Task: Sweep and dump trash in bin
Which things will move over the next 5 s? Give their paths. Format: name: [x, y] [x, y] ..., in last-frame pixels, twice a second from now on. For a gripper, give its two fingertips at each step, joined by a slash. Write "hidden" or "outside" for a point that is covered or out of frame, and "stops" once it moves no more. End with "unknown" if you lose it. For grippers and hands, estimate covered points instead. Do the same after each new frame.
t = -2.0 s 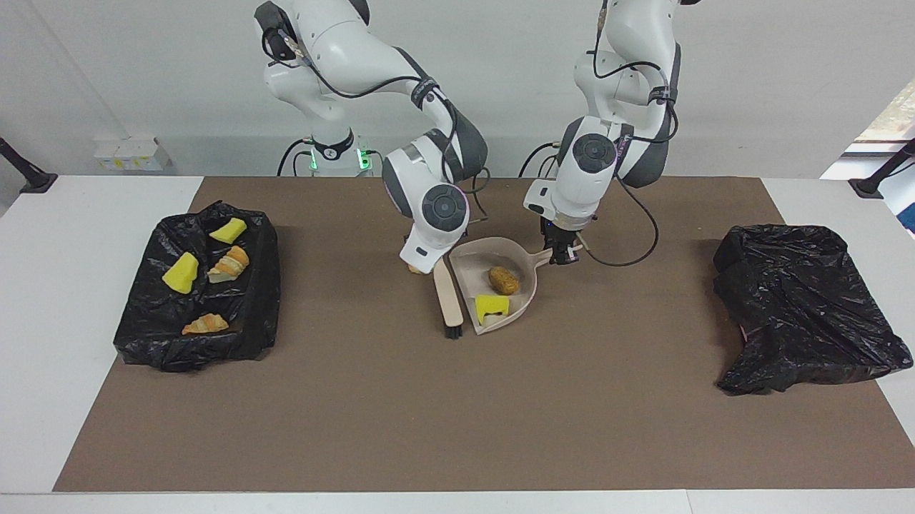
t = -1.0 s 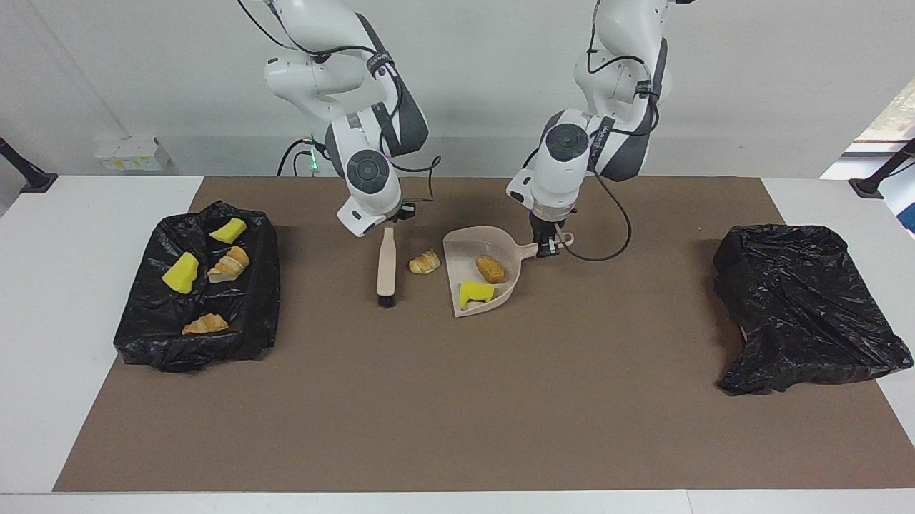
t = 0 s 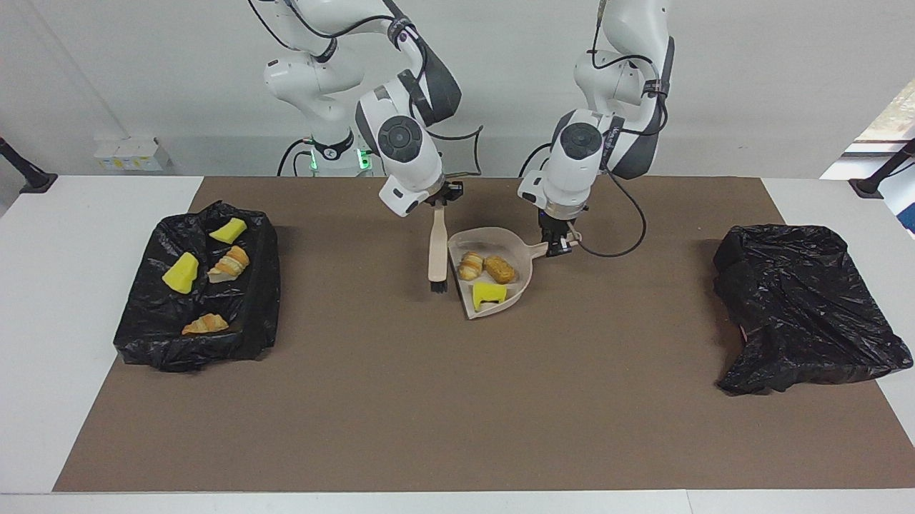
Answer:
beige hand brush: [437, 246] [449, 236] [470, 220] [481, 211] stops
beige dustpan: [493, 268] [530, 281] [594, 290] [674, 281] [763, 259] [831, 251] [863, 252] [868, 243] [823, 236] [765, 248] [707, 270]
yellow sponge piece: [489, 294] [526, 307] [593, 320] [677, 311] [771, 287] [839, 279] [858, 292] [852, 294] [811, 291] [786, 304] [782, 307]
brown oval bread roll: [500, 268] [536, 281] [600, 291] [680, 281] [771, 258] [830, 252] [826, 283] [817, 299] stops
small croissant piece: [470, 266] [506, 277] [567, 285] [644, 275] [731, 255] [789, 255] [786, 269] [775, 273] [775, 273] hidden [775, 273]
robot's left gripper: [544, 245]/[548, 255] [585, 261]/[589, 271] [651, 273]/[656, 285] [739, 257]/[746, 269] [833, 224]/[843, 236] [906, 203]/outside outside outside [884, 164]/[902, 173] [799, 180]/[815, 186] [721, 198]/[738, 201]
robot's right gripper: [433, 203]/[443, 202] [442, 196]/[452, 195] [469, 184]/[479, 184] [475, 182]/[484, 182] [471, 184]/[486, 184] [456, 198]/[492, 198] [394, 216]/[437, 219] [305, 175]/[354, 181] [274, 166]/[322, 176] [255, 170]/[304, 179] [255, 171]/[304, 180]

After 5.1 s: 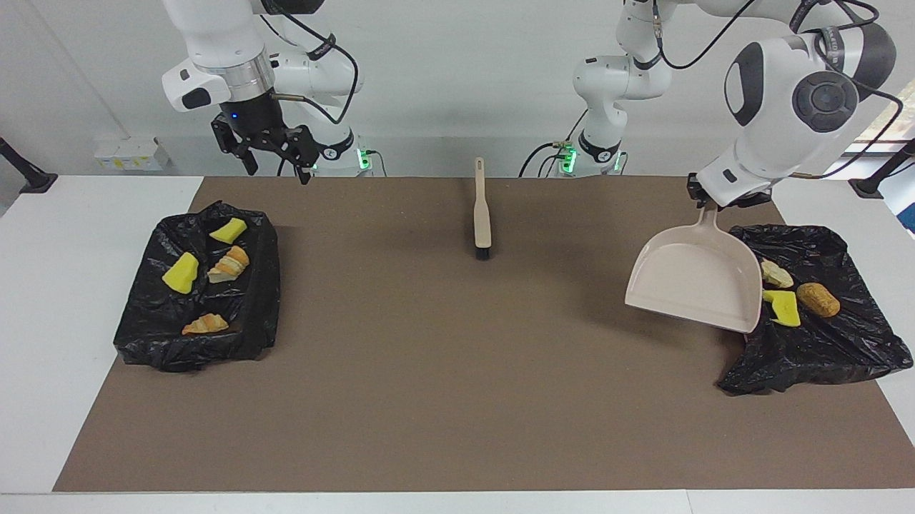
beige dustpan: [696, 274] [603, 288] [520, 307] [490, 317] [476, 319] stops
robot's left gripper: [704, 203]/[720, 206] [612, 223]/[627, 226] [527, 246]/[541, 249] [482, 263]/[494, 266] [479, 262]/[493, 265] [490, 265]/[528, 269] [571, 287]/[611, 290] [660, 277]/[705, 280] [698, 235]/[745, 236] [710, 195]/[757, 196] [702, 196]/[749, 197]

